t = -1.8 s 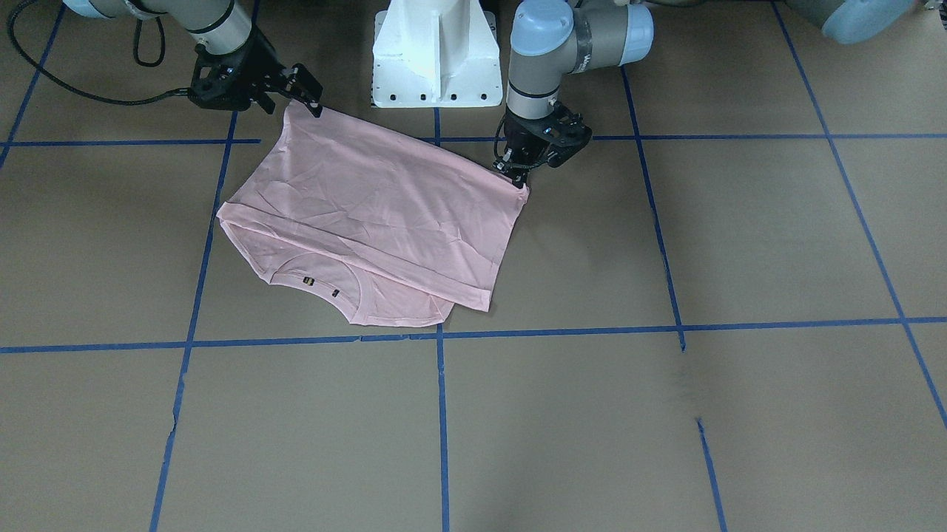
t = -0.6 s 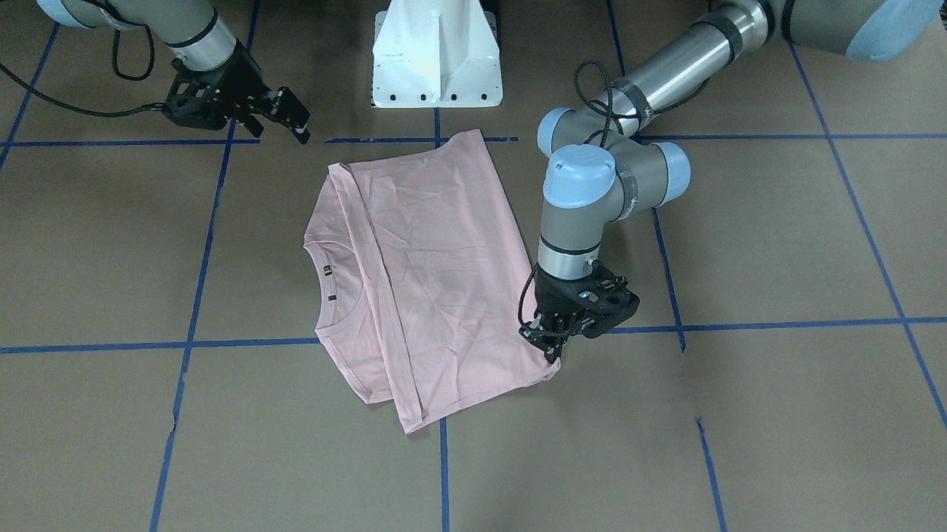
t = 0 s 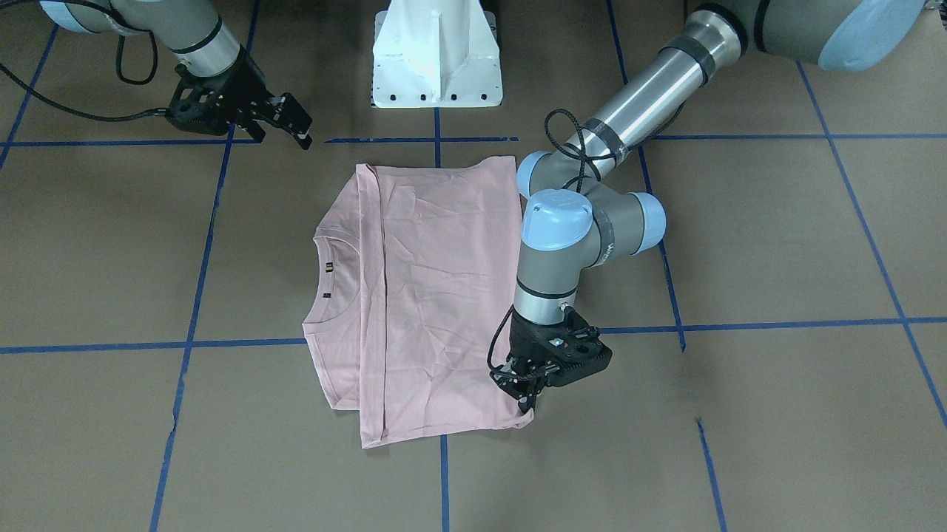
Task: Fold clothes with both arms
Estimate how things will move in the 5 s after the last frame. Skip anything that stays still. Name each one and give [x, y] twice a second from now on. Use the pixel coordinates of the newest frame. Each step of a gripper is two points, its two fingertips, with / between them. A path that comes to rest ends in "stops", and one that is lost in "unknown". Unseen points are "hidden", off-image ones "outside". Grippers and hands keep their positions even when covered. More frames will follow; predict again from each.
robot's left gripper: [526, 409]/[526, 409] [535, 419]/[534, 419] [556, 418]/[532, 426] [565, 350]/[516, 365] [543, 232]/[504, 253] [532, 174]/[499, 197] [530, 167]/[498, 190] [530, 162]/[498, 184] [531, 161]/[500, 183] [520, 170]/[508, 179] [513, 164]/[508, 168]

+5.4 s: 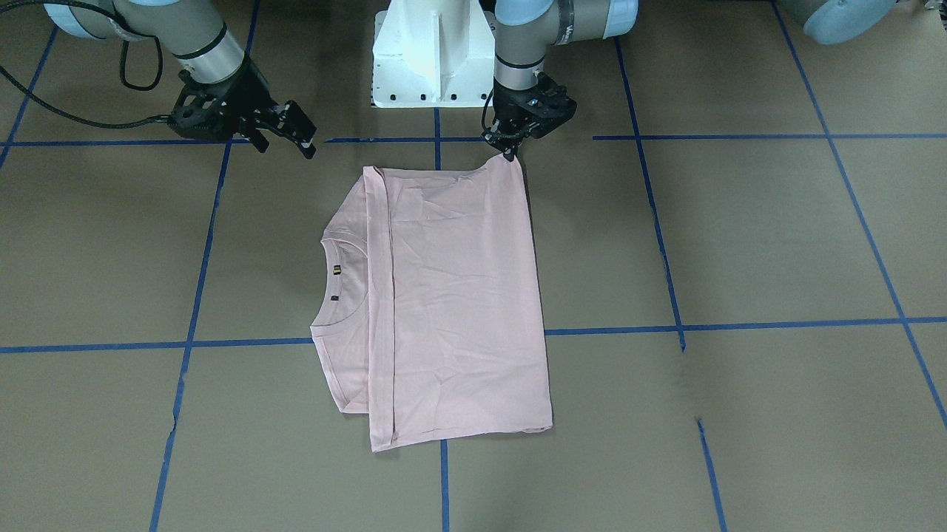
pink T-shirt: [436, 304] [436, 304] [436, 304] [436, 304] [436, 304] [436, 304] [436, 303] [436, 301] [438, 297] [442, 278] [446, 262]
robot's left gripper: [510, 160]/[509, 161] [511, 159]/[510, 160] [511, 160]/[510, 161] [511, 160]/[510, 161] [510, 159]/[509, 160] [509, 157]/[508, 158] [509, 157]/[508, 157] [509, 156]/[508, 157] [508, 156]/[507, 157] [509, 151]/[508, 152] [508, 104]/[507, 105]
robot's right gripper: [312, 156]/[269, 151] [342, 167]/[300, 159] [376, 178]/[337, 159] [386, 192]/[350, 171] [387, 193]/[351, 172] [384, 192]/[351, 173] [380, 191]/[358, 178] [378, 189]/[362, 180] [371, 187]/[369, 185] [373, 179]/[371, 178] [368, 145]/[366, 144]

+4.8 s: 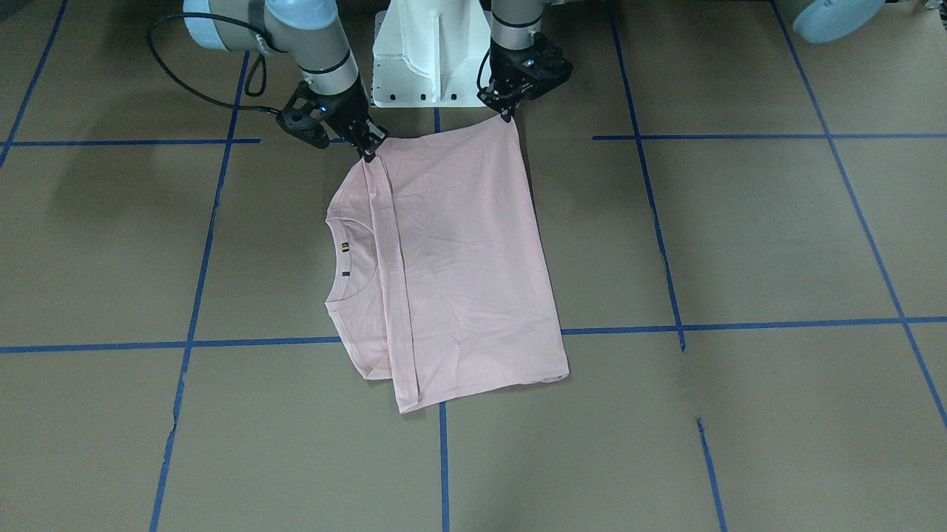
pink T-shirt: [445, 266] [448, 253] [451, 243] [454, 269] [458, 290] [456, 305] [448, 318] stops
robot's left gripper: [508, 121]/[507, 122] [507, 91]/[506, 91] [523, 129]/[522, 130] [526, 181]/[525, 182] [538, 233]/[537, 234] [586, 328]/[572, 336] [618, 331]/[577, 352] [660, 311]/[615, 325] [788, 289]/[734, 289] [944, 269]/[876, 259] outside
robot's right gripper: [371, 159]/[369, 158] [372, 134]/[370, 133] [378, 174]/[375, 173] [386, 235]/[384, 235] [392, 290]/[389, 289] [405, 384]/[393, 379] [394, 430]/[353, 408] [297, 454]/[242, 431] [63, 401]/outside outside outside

